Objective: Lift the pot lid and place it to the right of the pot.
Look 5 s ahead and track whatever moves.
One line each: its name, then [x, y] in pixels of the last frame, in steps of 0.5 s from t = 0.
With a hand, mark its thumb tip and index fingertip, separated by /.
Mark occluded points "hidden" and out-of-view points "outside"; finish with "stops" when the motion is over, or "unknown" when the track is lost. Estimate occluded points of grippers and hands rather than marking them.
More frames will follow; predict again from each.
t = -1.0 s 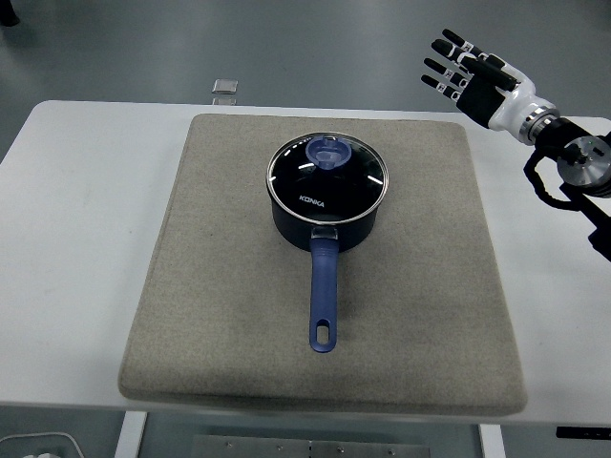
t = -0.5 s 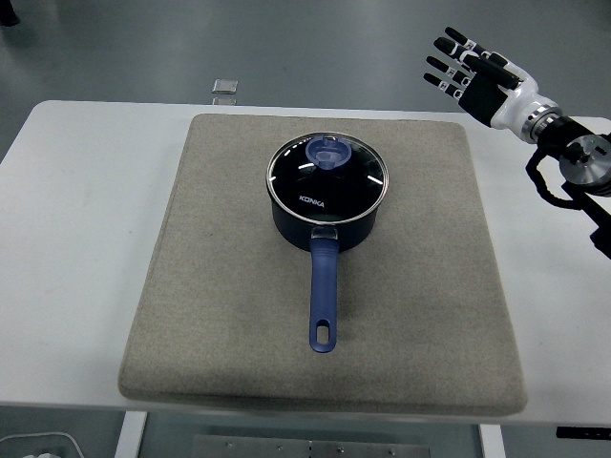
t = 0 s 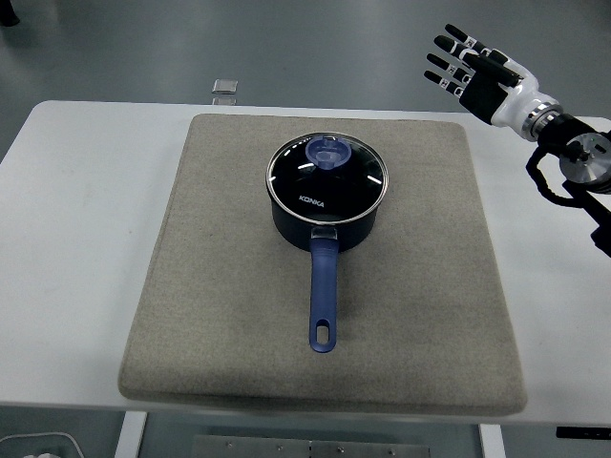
white and black robot hand: [436, 40]/[448, 27] [430, 37]/[442, 20] [395, 45]/[402, 11] [353, 89]/[349, 38] [338, 142]/[315, 84] [344, 165]/[307, 114] [349, 175]/[305, 131] [349, 173]/[306, 130] [341, 177]/[303, 141] [339, 174]/[306, 141] [341, 167]/[310, 133]

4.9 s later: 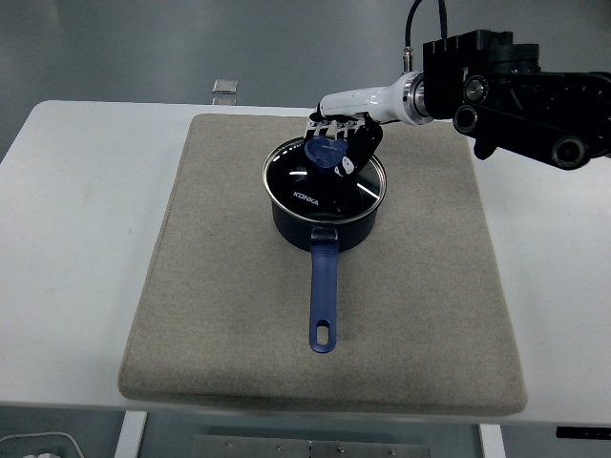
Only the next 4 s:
glass pot lid with blue knob: [325, 177] [336, 157] [389, 133] [431, 139] [442, 157] [436, 167] [435, 176] stops
white and black robot hand: [338, 173]/[306, 139] [351, 150]/[319, 116] [399, 127]/[375, 94] [440, 134]/[422, 100] [449, 153]/[435, 121] [444, 164]/[431, 133] [437, 160]/[419, 110] [406, 131]/[401, 81] [394, 90]/[404, 50]

